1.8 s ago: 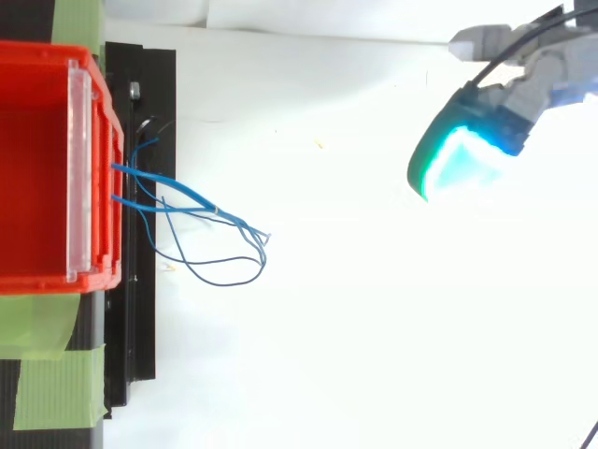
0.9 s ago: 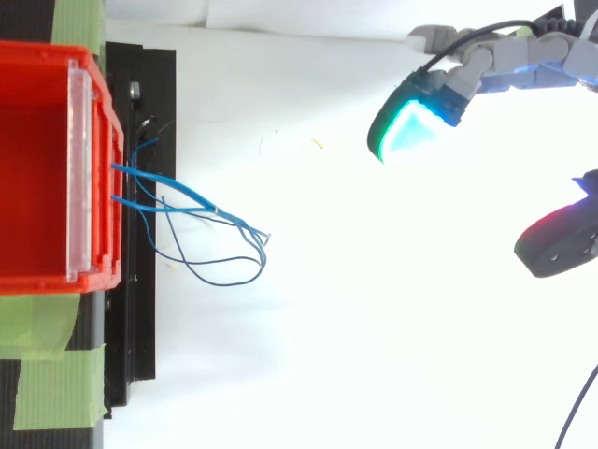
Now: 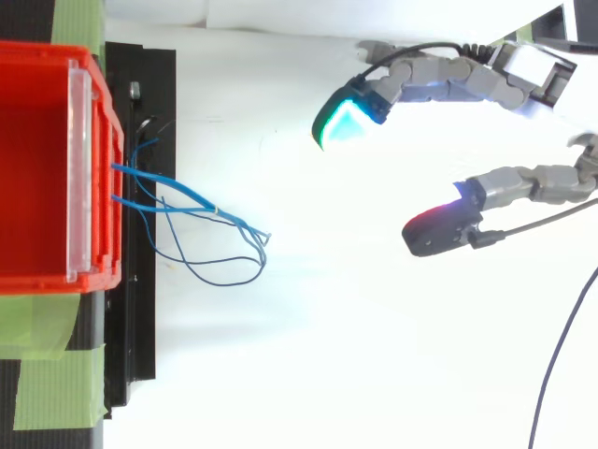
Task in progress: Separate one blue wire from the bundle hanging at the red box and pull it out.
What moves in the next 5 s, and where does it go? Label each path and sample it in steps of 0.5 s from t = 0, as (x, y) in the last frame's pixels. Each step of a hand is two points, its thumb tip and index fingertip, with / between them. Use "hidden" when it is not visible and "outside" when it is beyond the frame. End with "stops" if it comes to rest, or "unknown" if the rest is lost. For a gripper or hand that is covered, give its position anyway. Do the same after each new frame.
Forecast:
blue wire bundle: (194, 215) (194, 215) (193, 218) (191, 222) (192, 226) (194, 229) stops
robot hand: (403, 231)/(322, 149) (329, 239)/(256, 145) (293, 266)/(222, 168) (256, 293)/(187, 192) (234, 309)/(172, 213) (233, 305)/(183, 226) (231, 297)/(191, 229) (230, 288)/(199, 233) (228, 284)/(200, 235) (227, 285)/(198, 237) (228, 290)/(202, 245)

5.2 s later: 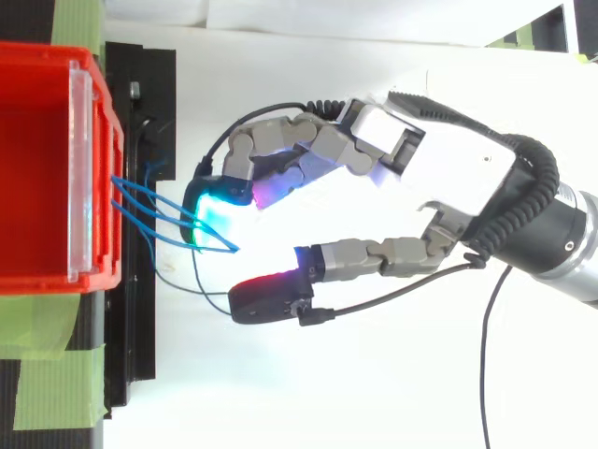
blue wire bundle: (195, 234) (203, 244) (203, 247) (206, 249) (258, 270) (264, 259) (250, 248) (255, 242) (262, 226) (276, 178) (295, 163)
robot hand: (229, 291)/(200, 252) (232, 294)/(211, 268) (233, 297)/(211, 271) (236, 293)/(214, 276) (249, 272)/(218, 277) (252, 262)/(224, 275) (252, 262)/(225, 274) (252, 260)/(226, 272) (254, 245)/(229, 255) (269, 192)/(250, 195) (294, 179)/(279, 179)

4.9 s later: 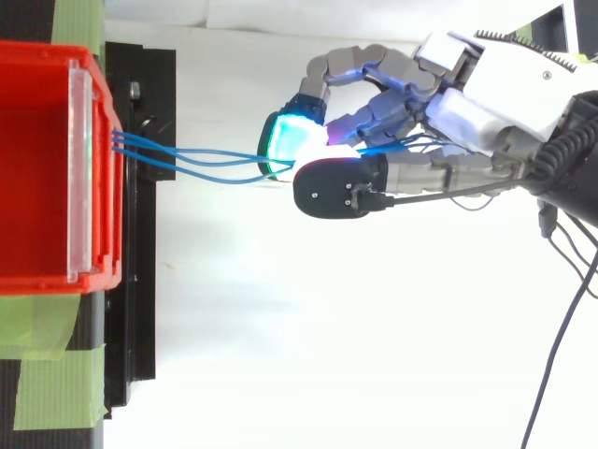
blue wire bundle: (295, 164) (295, 162) (297, 159) (299, 156) (298, 155) (293, 150) (289, 146) (288, 143) (287, 138) (288, 128) (291, 122)
robot hand: (293, 180)/(278, 180) (296, 177)/(280, 177) (303, 175)/(286, 169) (313, 177)/(295, 165) (318, 174)/(300, 164) (319, 165)/(300, 165) (321, 168)/(301, 165) (323, 165)/(301, 164) (321, 147)/(299, 154) (317, 129)/(296, 138) (314, 125)/(294, 129)

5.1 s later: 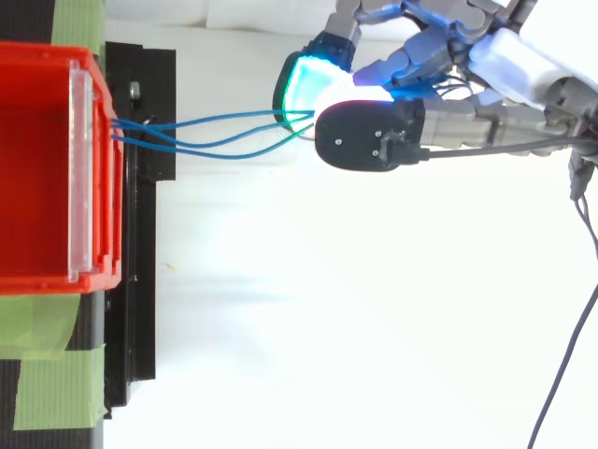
blue wire bundle: (292, 122) (292, 128) (293, 135) (293, 134) (293, 134) (290, 137) (288, 146) (289, 153) (288, 152) (289, 154) (292, 155)
robot hand: (314, 127)/(293, 129) (313, 140)/(292, 129) (317, 176)/(293, 130) (316, 166)/(294, 129) (315, 156)/(294, 128) (314, 154)/(291, 136) (317, 156)/(289, 147) (320, 151)/(291, 153) (318, 162)/(289, 154) (319, 160)/(292, 157) (314, 168)/(293, 157)

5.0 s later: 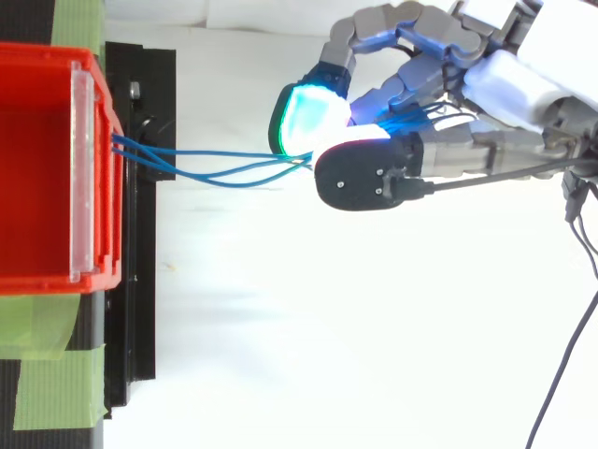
blue wire bundle: (292, 155) (290, 157) (290, 154) (290, 154) (288, 156) (288, 161) (283, 155) (286, 172) (284, 166) stops
robot hand: (314, 168)/(293, 157) (322, 170)/(299, 163) (315, 170)/(298, 163) (312, 174)/(297, 162) (312, 177)/(300, 166) (315, 175)/(304, 169) (314, 182)/(303, 169) (319, 203)/(306, 175) (316, 185)/(307, 178) (316, 183)/(307, 179) (326, 193)/(307, 179)

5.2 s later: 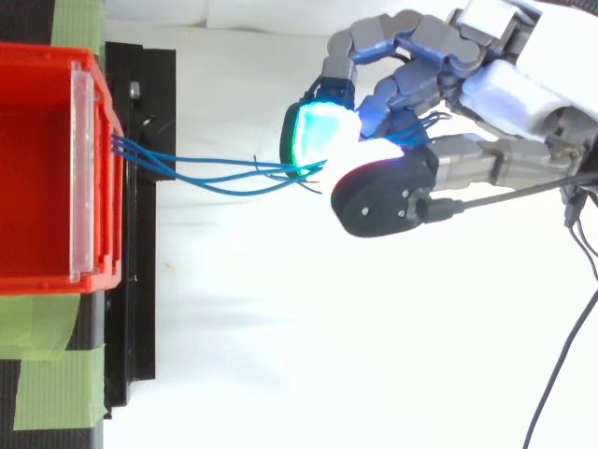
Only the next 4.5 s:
robot hand: (330, 196)/(307, 179) (317, 202)/(306, 179) (322, 199)/(306, 179) (320, 189)/(304, 179) (315, 189)/(299, 177) (313, 201)/(292, 174) (313, 194)/(290, 173) (314, 187)/(287, 171) (311, 174)/(290, 175) (309, 178)/(291, 178)

